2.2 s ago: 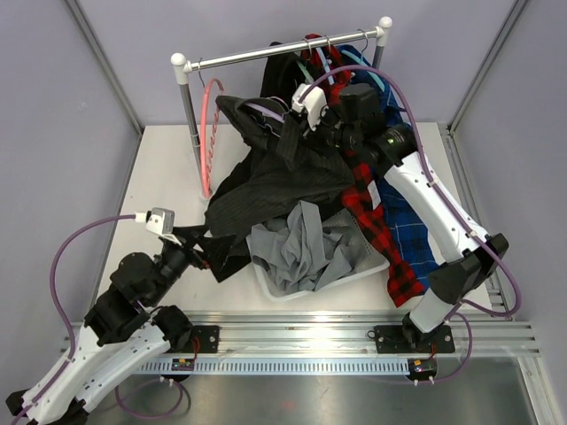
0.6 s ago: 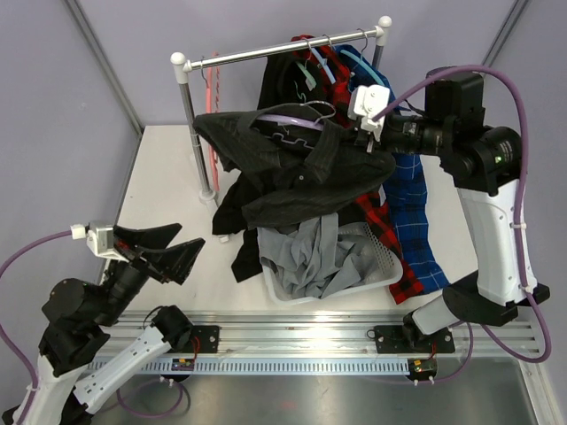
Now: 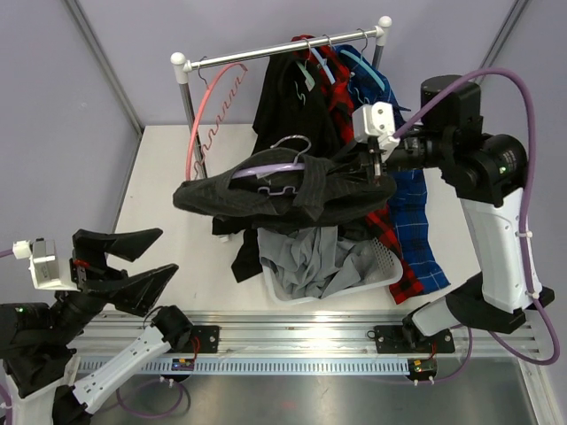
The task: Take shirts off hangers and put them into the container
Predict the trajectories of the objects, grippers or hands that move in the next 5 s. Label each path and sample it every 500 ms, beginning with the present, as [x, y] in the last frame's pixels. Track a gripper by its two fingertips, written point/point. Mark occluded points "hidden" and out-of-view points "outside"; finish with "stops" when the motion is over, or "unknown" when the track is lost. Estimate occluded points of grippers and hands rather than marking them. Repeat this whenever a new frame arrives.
dark pinstriped shirt: [285, 189] [283, 206] [280, 222] [278, 230] [273, 233] [266, 235] [259, 237] stops
purple hanger: [285, 179] [267, 201] [249, 223] [242, 232] [240, 231] [236, 229] [232, 227] [231, 226] [236, 229] [236, 232] [233, 236]
pink hanger: [213, 117] [213, 119] [214, 121] [213, 125] [214, 122] [218, 114] [221, 105] [215, 108] [215, 107] [219, 109] [227, 114]
robot's left gripper: [160, 230]/[175, 263] [176, 212]/[203, 248] [199, 229]/[221, 258] [217, 243]/[219, 246] [216, 246]/[219, 249] [211, 249]/[214, 251] [214, 243]/[217, 245] [213, 242]/[216, 243] [219, 242]/[222, 244] [228, 239]/[231, 242] [218, 246]/[220, 248]
robot's right gripper: [321, 172]/[321, 168] [264, 219]/[263, 215] [260, 213]/[259, 209] [260, 214]/[259, 210] [255, 209]/[254, 203] [249, 198]/[251, 162] [245, 214]/[253, 182] [240, 200]/[241, 199] [222, 200]/[222, 200] [197, 236]/[197, 236] [231, 242]/[230, 237]

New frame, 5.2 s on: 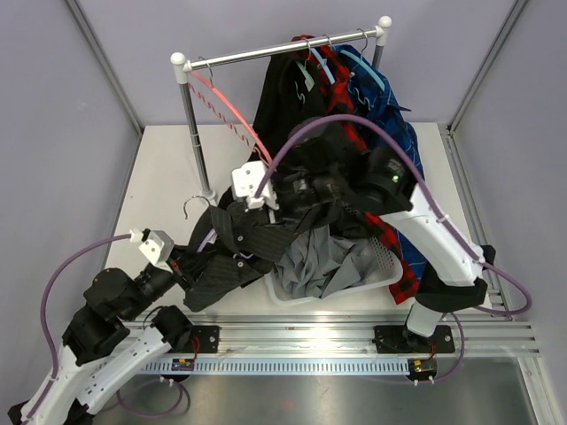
dark pinstriped shirt: [261, 241] [264, 241] [263, 241] [262, 230] [262, 217] [261, 205] stops
purple hanger: [232, 238] [237, 239] [233, 242] [234, 226] [237, 206] [239, 188] [237, 188] [236, 187] [237, 188] [240, 189] [244, 194]
pink hanger: [230, 117] [224, 121] [220, 124] [219, 124] [218, 122] [218, 120] [218, 119] [217, 117] [218, 119] [219, 123] [218, 124]
robot's left gripper: [213, 246]/[216, 249] [219, 244]/[222, 248] [212, 246]/[214, 250] [186, 224]/[213, 239] [183, 227]/[207, 225] [221, 237]/[244, 230] [223, 228]/[224, 228] [158, 217]/[159, 217] [150, 217]/[150, 217] [145, 217]/[146, 217] [150, 214]/[151, 214]
robot's right gripper: [251, 225]/[247, 207] [269, 231]/[258, 202] [256, 227]/[255, 224] [257, 213]/[257, 210] [258, 185]/[259, 183] [258, 184]/[259, 182] [261, 184]/[262, 182] [273, 175]/[274, 172] [269, 169]/[269, 166] [274, 168]/[273, 165] [274, 176]/[273, 173]

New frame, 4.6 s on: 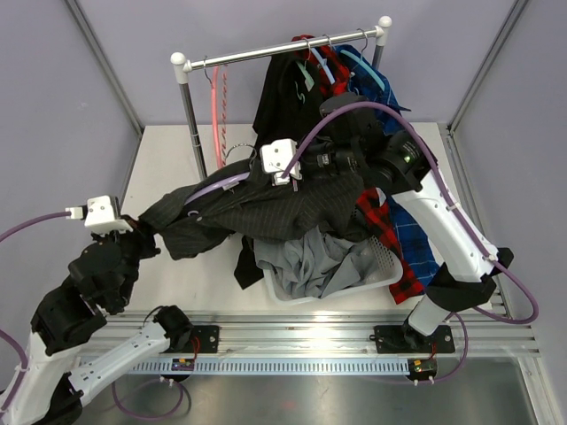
dark pinstriped shirt: [264, 205] [266, 209] [270, 212] [279, 208] [279, 200] [279, 197] [279, 200] [276, 211] [276, 222] [276, 228] [276, 231]
purple hanger: [241, 189] [245, 195] [250, 199] [257, 183] [262, 172] [258, 164] [249, 166] [243, 194] [241, 221] [241, 235] [239, 242]
pink hanger: [219, 124] [219, 123] [223, 117] [229, 113] [222, 111] [221, 108] [220, 109] [222, 113] [224, 116] [225, 119] [224, 123]
robot's left gripper: [148, 218]/[148, 218] [153, 214]/[159, 213] [172, 209]/[172, 209] [173, 219]/[174, 219] [180, 221]/[180, 221] [185, 223]/[185, 223] [157, 218]/[192, 219] [166, 210]/[201, 231] [211, 222]/[231, 243] [225, 238]/[227, 241] [228, 243]/[230, 246]
robot's right gripper: [275, 171]/[274, 169] [277, 178]/[276, 176] [281, 183]/[281, 180] [287, 171]/[287, 168] [293, 160]/[293, 157] [291, 152]/[292, 150] [281, 145]/[282, 143] [266, 187]/[265, 185] [260, 200]/[259, 197] [263, 203]/[262, 201] [266, 210]/[264, 207]

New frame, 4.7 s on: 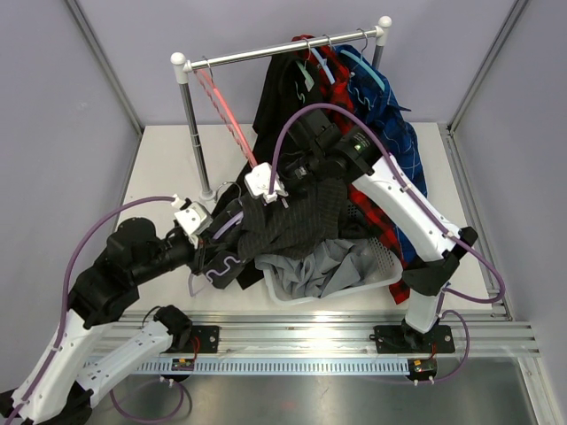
purple hanger: [241, 236] [238, 245] [236, 248] [237, 249] [242, 247] [237, 246] [225, 243] [212, 241] [211, 247] [221, 241] [243, 238]
pink hanger: [225, 120] [223, 125] [220, 127] [220, 127] [217, 126] [216, 124] stops
robot's left gripper: [226, 239]/[229, 242] [229, 248]/[231, 250] [228, 249]/[230, 251] [231, 250]/[233, 251] [236, 244]/[239, 245] [238, 243]/[240, 244] [207, 245]/[210, 247] [171, 257]/[175, 260] [163, 253]/[167, 255] [171, 246]/[174, 249] [204, 230]/[206, 233]
robot's right gripper: [264, 205]/[263, 203] [266, 212]/[264, 207] [266, 217]/[261, 203] [265, 206]/[265, 174] [254, 219]/[267, 201] [245, 211]/[245, 211] [271, 170]/[271, 170] [288, 196]/[288, 196] [295, 220]/[291, 199] [321, 211]/[319, 186] [308, 220]/[297, 188]

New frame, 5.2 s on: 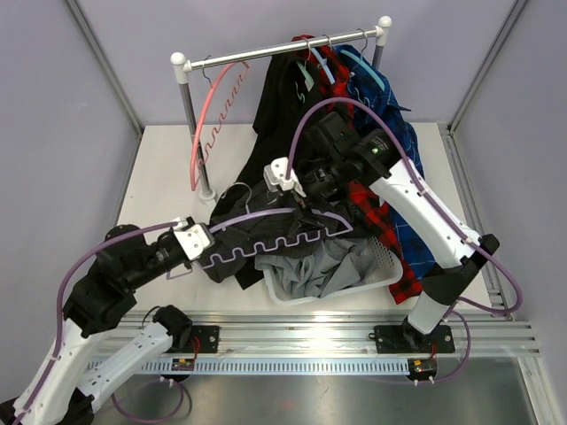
purple hanger: [260, 238] [281, 226] [299, 220] [304, 237] [307, 248] [307, 248] [307, 248] [305, 242] [300, 233] [296, 238] [296, 235]
robot's left gripper: [219, 226]/[221, 229] [219, 217]/[226, 226] [188, 206]/[219, 232] [213, 213]/[239, 238] [247, 207]/[269, 231] [270, 200]/[280, 212] [272, 215]/[282, 229] [273, 223]/[274, 225] [256, 228]/[257, 229] [250, 226]/[251, 227] [249, 222]/[250, 223]
robot's right gripper: [289, 234]/[277, 207] [287, 235]/[283, 221] [303, 190]/[307, 179] [303, 181]/[303, 181] [314, 210]/[317, 200] [339, 246]/[343, 231] [343, 244]/[348, 229] [343, 246]/[347, 232] [340, 231]/[344, 209] [326, 225]/[327, 210] [316, 225]/[315, 225]

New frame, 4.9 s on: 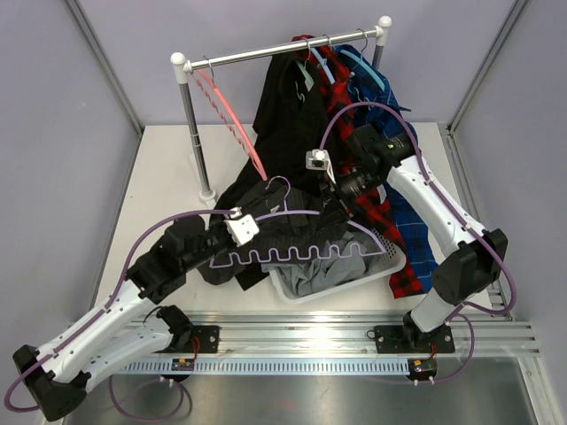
purple hanger: [295, 235] [307, 229] [343, 203] [352, 188] [326, 157] [300, 130] [279, 122] [258, 114] [249, 117] [244, 122] [237, 123]
robot's left gripper: [249, 222]/[250, 223] [235, 204]/[253, 228] [195, 204]/[227, 227] [193, 213]/[226, 234] [194, 217]/[226, 237] [197, 220]/[229, 240] [201, 222]/[232, 241] [205, 223]/[235, 243] [226, 227]/[251, 251] [234, 225]/[251, 255] [239, 235]/[251, 260]
robot's right gripper: [315, 229]/[315, 225] [323, 224]/[323, 223] [360, 205]/[360, 203] [369, 193]/[370, 191] [358, 159]/[359, 158] [310, 122]/[311, 121] [266, 101]/[267, 100] [248, 108]/[250, 107] [249, 129]/[269, 102] [320, 192]/[331, 156] [342, 250]/[344, 215]

